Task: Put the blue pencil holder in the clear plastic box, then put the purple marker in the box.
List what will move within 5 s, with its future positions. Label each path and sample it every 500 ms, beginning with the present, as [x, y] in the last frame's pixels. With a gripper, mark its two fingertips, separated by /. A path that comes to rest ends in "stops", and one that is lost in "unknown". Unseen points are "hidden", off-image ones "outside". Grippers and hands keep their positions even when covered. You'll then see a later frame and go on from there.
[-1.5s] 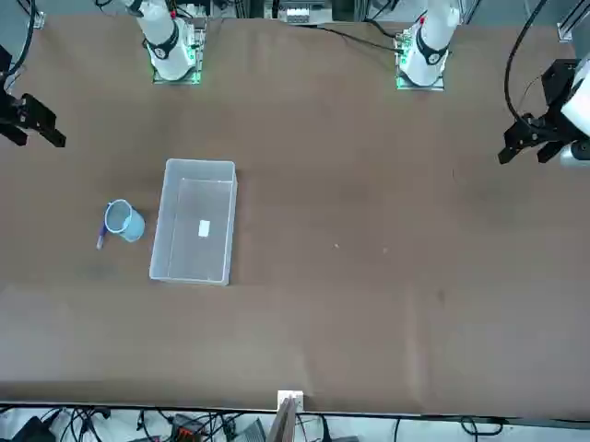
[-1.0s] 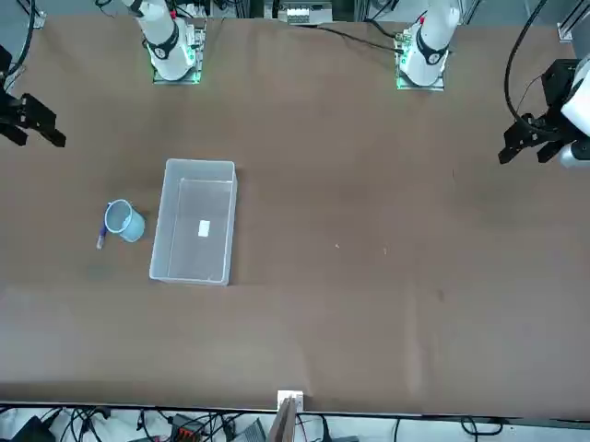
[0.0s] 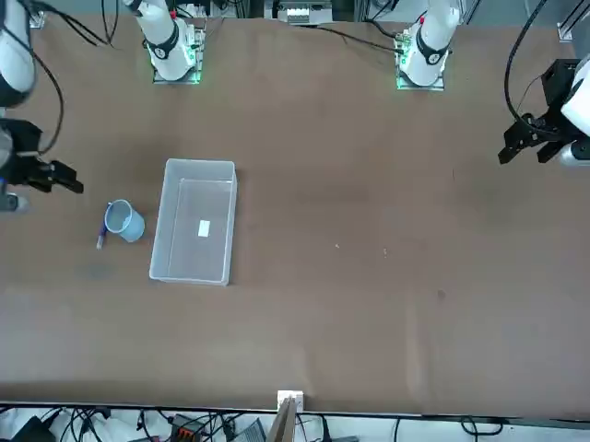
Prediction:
blue pencil holder: [124, 221] [124, 221] [124, 221] [124, 221] [127, 220] [127, 221] [118, 221] [121, 214] [160, 217] [205, 219] [208, 221]
left gripper: [82, 192]/[50, 191] [97, 200]/[68, 200] [112, 208]/[87, 208] [127, 216]/[105, 217] [124, 219]/[111, 219] [121, 222]/[115, 222] [111, 221]/[105, 221] [113, 215]/[106, 215] [153, 219]/[147, 219] [198, 222]/[193, 222] [203, 223]/[198, 223]

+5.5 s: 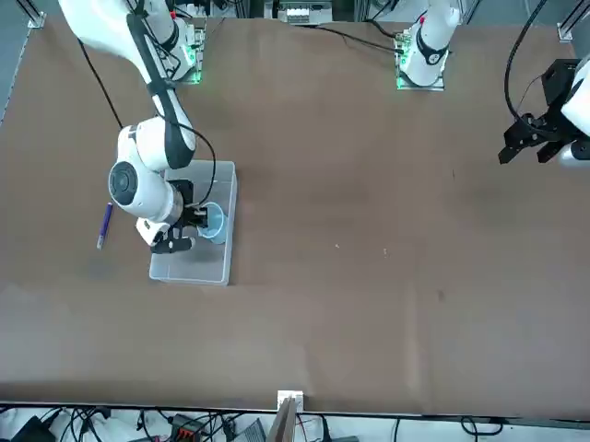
left gripper: [207, 224]/[203, 224] [209, 225]/[205, 225] [212, 226]/[202, 226] [206, 225]/[186, 225] [168, 220]/[142, 220] [123, 219]/[98, 219] [118, 221]/[98, 220] [113, 222]/[98, 222] [112, 223]/[98, 222] stops

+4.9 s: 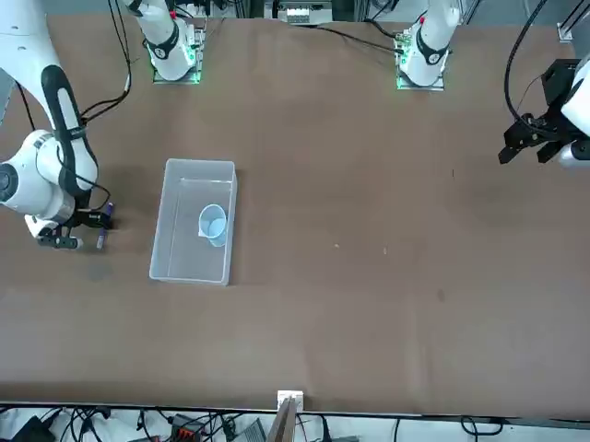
purple marker: [104, 226] [104, 226] [99, 226] [95, 226] [84, 223] [96, 220] [138, 219] [172, 218] [181, 217] [188, 217] [188, 219]
left gripper: [113, 227]/[100, 226] [110, 227]/[102, 226] [105, 228]/[98, 227] [100, 229]/[93, 228] [90, 226]/[82, 225] [103, 222]/[94, 221] [145, 221]/[136, 220] [178, 220]/[170, 219] [186, 218]/[179, 217] [193, 217]/[186, 216] [193, 218]/[186, 217]

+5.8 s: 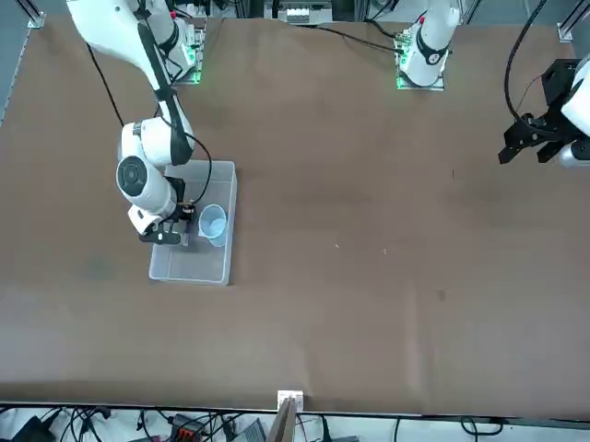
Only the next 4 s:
left gripper: [194, 220]/[185, 219] [193, 227]/[180, 226] [175, 224]/[158, 222] [136, 213]/[111, 212] [106, 204]/[72, 203] [96, 192]/[60, 191] [85, 168]/[47, 167] [77, 146]/[40, 145] [82, 139]/[44, 137]

